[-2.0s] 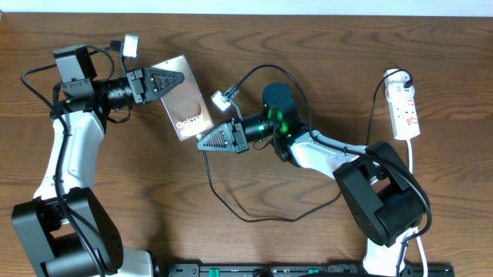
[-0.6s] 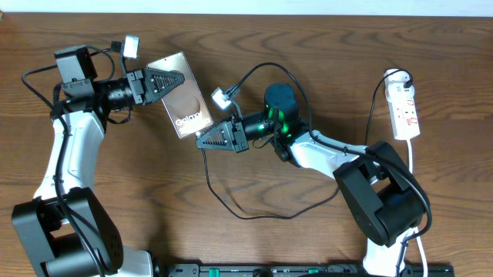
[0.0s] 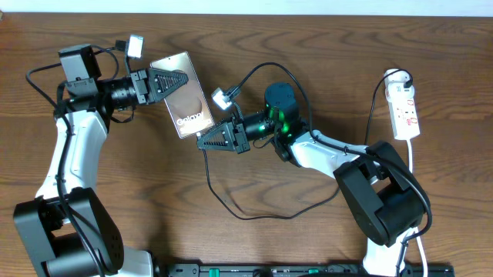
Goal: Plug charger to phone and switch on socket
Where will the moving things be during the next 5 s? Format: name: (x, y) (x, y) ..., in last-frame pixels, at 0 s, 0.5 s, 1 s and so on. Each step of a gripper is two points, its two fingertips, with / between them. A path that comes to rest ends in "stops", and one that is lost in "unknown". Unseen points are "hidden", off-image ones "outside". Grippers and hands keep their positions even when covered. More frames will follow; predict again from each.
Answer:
Galaxy smartphone: (183, 95) (183, 95) (183, 95) (162, 93) (145, 92) stops
black charger cable: (303, 212) (303, 212) (303, 212) (310, 223) (323, 233) (324, 239) (314, 240) stops
robot's left gripper: (187, 79)/(187, 79) (187, 79)/(187, 79) (188, 79)/(188, 79) (165, 76)/(165, 76) (147, 75)/(147, 75) stops
robot's right gripper: (198, 143)/(198, 143) (198, 143)/(198, 143) (199, 143)/(199, 143) (201, 147)/(201, 147) (226, 158)/(226, 158) (288, 155)/(288, 155) (282, 151)/(314, 152) (271, 155)/(304, 160) (273, 158)/(302, 163) (276, 160)/(295, 163) (276, 158)/(294, 161)

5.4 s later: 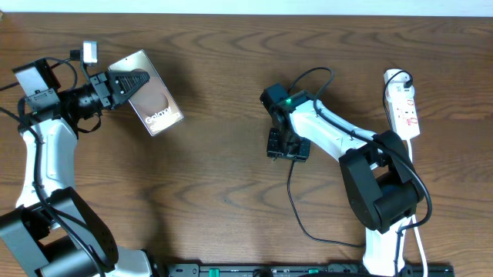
black charger cable: (311, 237) (311, 237) (311, 237) (309, 235) (310, 237) (310, 236) (302, 225) (291, 213) stops
robot's right gripper: (276, 157)/(294, 160) (276, 157)/(295, 160) (280, 155)/(291, 157) (287, 155)/(287, 155) (260, 158)/(260, 158) (222, 166)/(222, 166) (192, 164)/(192, 164) (178, 142)/(178, 142) stops

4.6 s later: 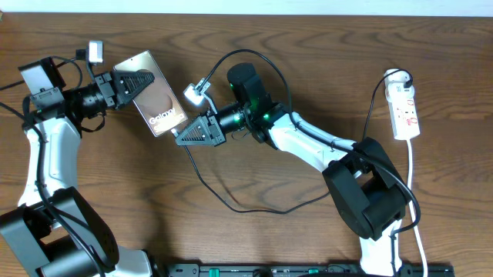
Galaxy smartphone: (151, 94) (150, 94) (150, 93) (149, 93) (147, 92) (145, 92) (145, 92) (141, 91) stops
black charger cable: (290, 212) (289, 211) (289, 210) (288, 208) (287, 207) (287, 206) (287, 206) (285, 204) (284, 203) (287, 208) (295, 221)
robot's right gripper: (177, 141)/(177, 141) (177, 141)/(177, 141) (177, 140)/(177, 140) (176, 138)/(176, 138) (174, 138)/(174, 138) (170, 135)/(170, 135) (170, 135)/(170, 135) (166, 131)/(166, 131) (162, 132)/(162, 132) (171, 140)/(171, 140) (186, 151)/(186, 151)

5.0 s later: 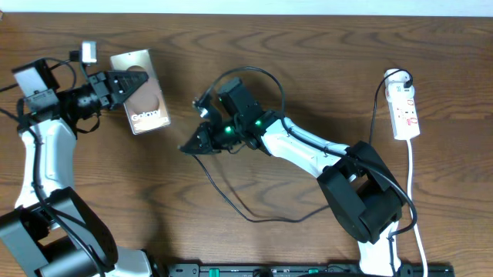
Galaxy smartphone: (141, 92) (132, 92) (125, 92) stops
black charger cable: (295, 221) (299, 221) (302, 224) (298, 223) (296, 223) (296, 223) (296, 223) (296, 223) (296, 223) (297, 224) (300, 229)
robot's left gripper: (144, 76)/(144, 75) (129, 76)/(129, 76) stops
robot's right gripper: (186, 151)/(186, 151) (227, 148)/(227, 148) (266, 128)/(278, 128) (256, 129)/(293, 129) (248, 137)/(283, 139) (244, 142)/(279, 144) (245, 143)/(274, 146) (250, 144)/(269, 146) (250, 139)/(268, 142) (254, 139)/(265, 140) (258, 142)/(263, 142)

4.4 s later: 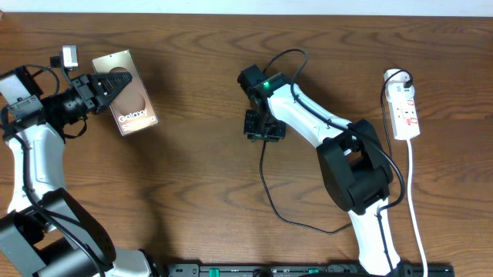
Galaxy smartphone: (126, 93) (126, 93) (126, 93) (126, 93) (126, 93) (130, 93) (135, 93) (141, 92) (141, 91) (139, 87) (139, 82)
black charger cable: (296, 223) (299, 228) (303, 233) (307, 239) (314, 246) (309, 241) (301, 233) (293, 225) (285, 215) (278, 205) (278, 204)
robot's left gripper: (129, 76)/(130, 76) (129, 76)/(130, 76) (129, 76)/(130, 76) (129, 76)/(130, 76) (129, 76)/(129, 76) (129, 76)/(129, 76) (130, 76)/(130, 76) (145, 76)/(145, 76) (147, 76)/(147, 75) (144, 71)/(144, 71) (142, 66)/(142, 66)
robot's right gripper: (254, 139)/(265, 140) (257, 141)/(264, 142) (260, 143)/(260, 143) (271, 158)/(271, 158) (274, 170)/(274, 170) (232, 168)/(232, 168) (204, 161)/(204, 161) (187, 166)/(187, 166) (174, 152)/(174, 152) (164, 148)/(164, 148) (163, 145)/(163, 145)

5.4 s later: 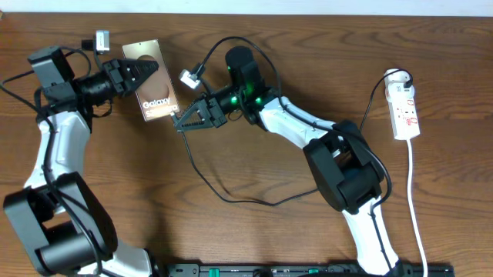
Galaxy smartphone: (151, 80) (149, 65) (155, 65) stops
robot's left gripper: (155, 64)/(156, 64) (151, 48)/(151, 47) (158, 50)/(158, 49) (160, 52)/(160, 51) (159, 52)/(159, 51) (159, 50)/(159, 50) (157, 51)/(157, 50) (157, 51)/(157, 50) (161, 51)/(161, 50) stops

